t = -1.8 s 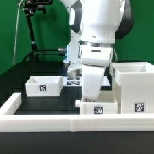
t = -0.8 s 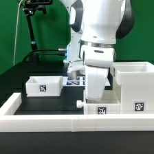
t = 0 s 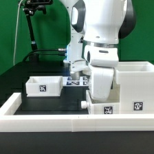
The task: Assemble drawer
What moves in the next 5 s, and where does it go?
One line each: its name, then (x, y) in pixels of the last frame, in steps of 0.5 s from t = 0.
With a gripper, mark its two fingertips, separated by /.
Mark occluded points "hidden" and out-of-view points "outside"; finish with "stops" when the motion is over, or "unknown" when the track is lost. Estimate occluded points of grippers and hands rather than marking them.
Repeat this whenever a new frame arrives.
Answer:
white drawer with knob: (106, 105) (105, 105) (105, 105) (105, 106) (105, 106) (105, 106) (105, 106) (107, 106) (112, 106) (116, 106) (123, 105)
gripper: (93, 103)/(92, 103) (94, 103)/(94, 102) (94, 104)/(94, 97) (86, 89)/(86, 81) (62, 88)/(63, 80) (56, 93)/(57, 84) (58, 99)/(59, 89) (74, 102)/(74, 91) (83, 102)/(84, 91) (84, 102)/(84, 92) (96, 103)/(95, 92)

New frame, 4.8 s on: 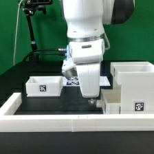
white drawer with knob: (121, 105) (125, 105) (130, 105) stops
gripper: (92, 103)/(92, 92) (102, 102)/(102, 91) (94, 101)/(95, 90) (78, 87)/(82, 78) (78, 87)/(82, 78) (77, 87)/(81, 78) (58, 80)/(68, 75) (54, 80)/(70, 75) (48, 78)/(69, 77) (48, 78)/(70, 77) (51, 79)/(72, 78)

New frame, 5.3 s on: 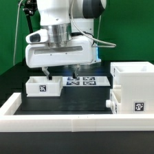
white drawer with knob and side rails: (44, 86) (44, 86) (44, 86) (44, 86) (44, 86) (44, 86) (45, 87) (46, 86) (51, 80) (55, 78) (59, 81)
gripper: (51, 79)/(72, 78) (53, 81)/(73, 80) (51, 86)/(70, 85) (51, 87)/(70, 86) (51, 87)/(70, 86) (58, 87)/(63, 87) (60, 87)/(61, 87) (60, 87)/(61, 87) (65, 78)/(67, 78) (67, 77)/(68, 76) (64, 79)/(65, 78)

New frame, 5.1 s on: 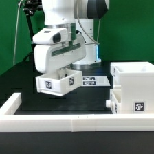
white drawer with knob and side rails: (59, 82) (65, 83) (72, 83) (72, 84) (79, 85) (86, 86) (93, 87) (98, 88) (99, 89) (102, 89) (103, 89)
gripper: (65, 79)/(65, 79) (63, 80)/(64, 80) (61, 82)/(61, 81) (62, 83)/(61, 82) (71, 81)/(71, 81) (74, 84)/(74, 83) (82, 84)/(82, 84) (88, 86)/(87, 85) (90, 86)/(90, 85) (90, 86)/(90, 85) (94, 86)/(94, 86)

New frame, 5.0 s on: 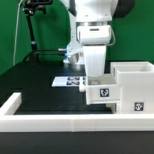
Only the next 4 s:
white drawer with knob and side rails: (103, 89) (105, 89) (106, 89) (107, 89) (107, 89) (107, 89) (110, 89) (115, 89) (121, 89)
gripper: (94, 86)/(94, 86) (95, 86)/(95, 85) (95, 86)/(95, 85) (97, 88)/(95, 82) (91, 71)/(88, 66) (78, 73)/(76, 67) (69, 83)/(67, 75) (75, 89)/(73, 80) (89, 88)/(88, 79)

